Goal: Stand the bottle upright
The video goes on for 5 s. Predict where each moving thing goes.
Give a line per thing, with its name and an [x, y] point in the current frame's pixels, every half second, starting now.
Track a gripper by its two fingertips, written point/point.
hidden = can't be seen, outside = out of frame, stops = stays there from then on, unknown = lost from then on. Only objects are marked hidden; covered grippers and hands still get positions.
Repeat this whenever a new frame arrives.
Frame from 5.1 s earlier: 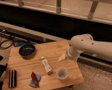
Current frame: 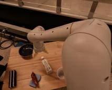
robot's right gripper: [35, 58]/[47, 53] [38, 55]/[49, 52] [37, 56]/[49, 53] [36, 57]/[47, 54] [35, 58]/[46, 54] [35, 58]/[46, 54] [37, 60]/[48, 56] [38, 60]/[49, 56] [37, 60]/[47, 56] [39, 60]/[49, 57] [38, 61]/[48, 58]

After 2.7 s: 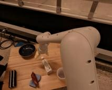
robot's right gripper: [36, 59]/[47, 55] [38, 60]/[49, 56] [37, 60]/[47, 56] [38, 60]/[48, 56] [39, 61]/[49, 57] [38, 61]/[48, 58] [38, 62]/[48, 58] [37, 62]/[47, 58] [37, 62]/[47, 59] [39, 62]/[46, 59] [41, 61]/[43, 60]

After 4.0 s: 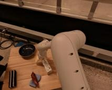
small white labelled bottle: [47, 66] [47, 66] [46, 64] [45, 62] [44, 60] [44, 59] [43, 57] [42, 55] [42, 53] [42, 52] [41, 50]
robot's right gripper: [37, 62]/[47, 59] [39, 62]/[46, 59] [41, 61]/[43, 60] [41, 58]/[42, 58] [42, 53]/[43, 52] [39, 51]/[40, 50] [38, 50]/[39, 50] [37, 49]/[38, 48] [38, 46]/[38, 45] [40, 42]/[41, 42] [39, 40]/[40, 39]

